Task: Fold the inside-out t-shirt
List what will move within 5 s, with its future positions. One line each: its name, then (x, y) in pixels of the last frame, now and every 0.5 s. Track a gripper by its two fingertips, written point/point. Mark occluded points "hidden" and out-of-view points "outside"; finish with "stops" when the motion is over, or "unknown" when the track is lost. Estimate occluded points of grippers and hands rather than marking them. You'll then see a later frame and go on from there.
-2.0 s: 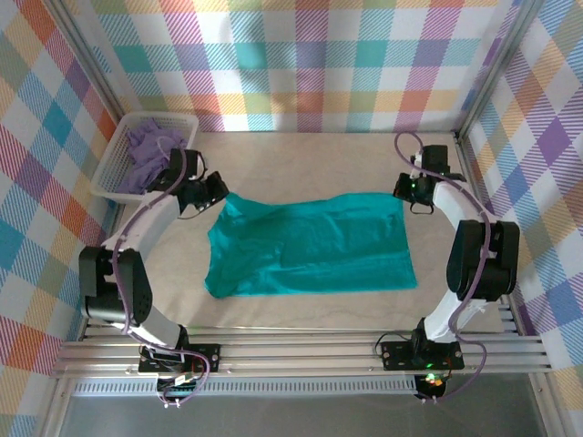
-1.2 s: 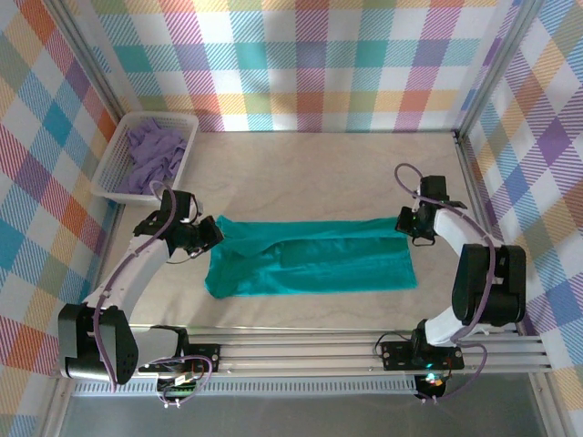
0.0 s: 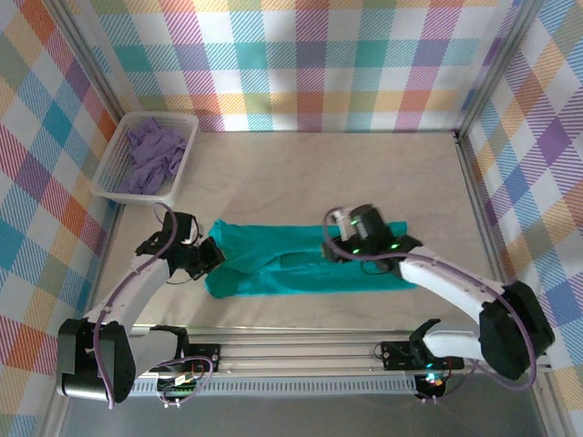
robot's left gripper: (222, 260)/(222, 260) (222, 260)/(223, 260) (223, 260)/(223, 260) (223, 260)/(223, 260) (223, 263)/(224, 262) (207, 261)/(219, 252) (231, 242)/(241, 235) (206, 234)/(225, 222) (208, 265)/(235, 252) (215, 264)/(239, 256) (228, 260)/(243, 256)
robot's right gripper: (325, 246)/(339, 240) (244, 274)/(261, 248) (240, 266)/(254, 243) (249, 255)/(257, 242) (255, 268)/(255, 268) (256, 289)/(261, 274) (260, 269)/(264, 265) (259, 265)/(271, 258) (268, 263)/(283, 253) stops

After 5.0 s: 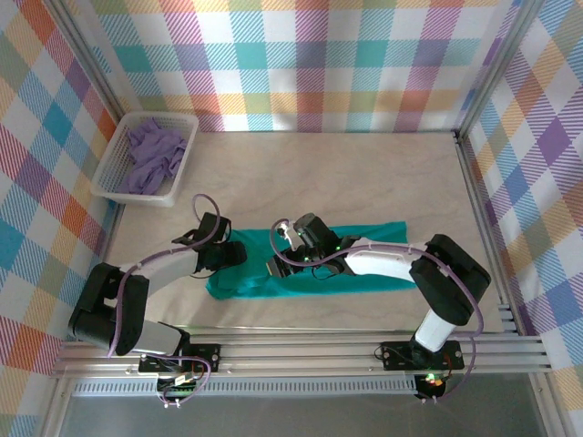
teal t-shirt: (309, 261) (321, 261) (280, 250) (232, 240) (229, 238) (240, 244) (240, 243) (243, 242) (292, 253) (303, 256) (302, 256)
robot's left gripper: (228, 260)/(243, 256) (251, 261)/(251, 261) (215, 235)/(215, 235) (159, 200)/(159, 200) (211, 211)/(211, 211) (270, 231)/(288, 241) (223, 239)/(242, 234) (202, 245)/(218, 236) (279, 277)/(296, 274) (269, 206)/(290, 203) (286, 212)/(304, 212)
robot's right gripper: (270, 266)/(286, 256) (271, 268)/(287, 259) (299, 238)/(317, 232) (321, 233)/(340, 229) (324, 235)/(343, 230) (343, 233)/(364, 231) (286, 252)/(301, 246) (267, 261)/(278, 259) (324, 221)/(341, 221) (341, 231)/(363, 235) (336, 235)/(355, 241)

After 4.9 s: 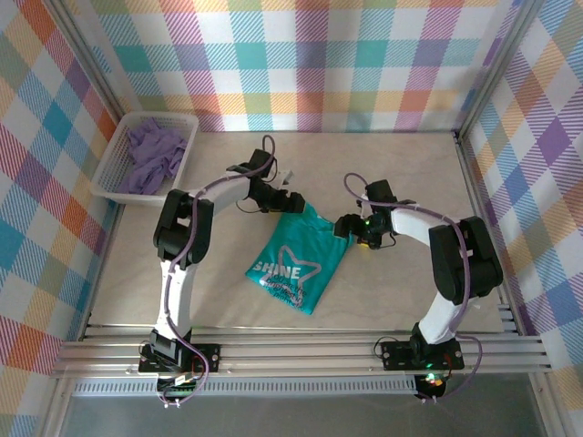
teal t-shirt: (302, 256) (302, 256) (301, 256) (297, 249) (295, 236) (301, 233) (306, 229) (310, 227) (308, 226) (307, 226) (337, 213)
robot's left gripper: (284, 211)/(303, 211) (292, 216)/(303, 215) (296, 219)/(300, 218) (294, 215)/(294, 215) (276, 172)/(277, 172) (275, 161)/(275, 160) (286, 233)/(286, 233) (281, 217)/(283, 216) (269, 221)/(282, 217) (247, 225)/(267, 221) (243, 231)/(263, 227)
robot's right gripper: (336, 235)/(355, 241) (337, 233)/(352, 239) (336, 231)/(346, 237) (326, 224)/(327, 224) (326, 169)/(327, 169) (329, 151)/(330, 151) (339, 219)/(340, 219) (331, 204)/(332, 205) (334, 201)/(348, 203) (326, 223)/(345, 228) (321, 224)/(324, 225)

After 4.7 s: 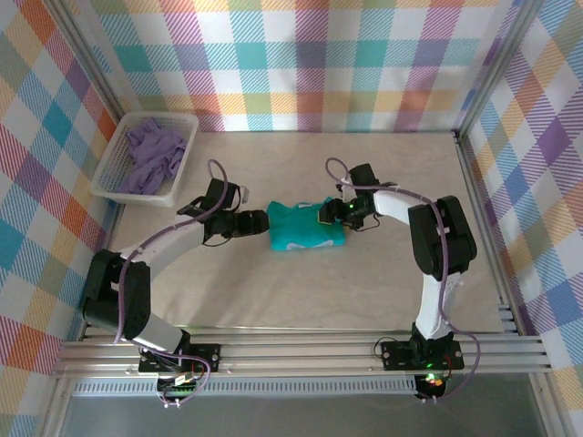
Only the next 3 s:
teal t-shirt: (307, 226) (357, 204) (406, 183) (421, 180) stops
robot's left gripper: (244, 227)/(264, 224) (240, 231)/(260, 227) (233, 231)/(254, 228) (230, 235)/(251, 232) (185, 225)/(218, 217) (174, 227)/(207, 221) (182, 220)/(213, 217)
robot's right gripper: (320, 221)/(334, 225) (332, 220)/(332, 220) (428, 175)/(429, 175) (445, 171)/(462, 166) (399, 180)/(434, 180) (385, 225)/(416, 225) (385, 213)/(415, 213)

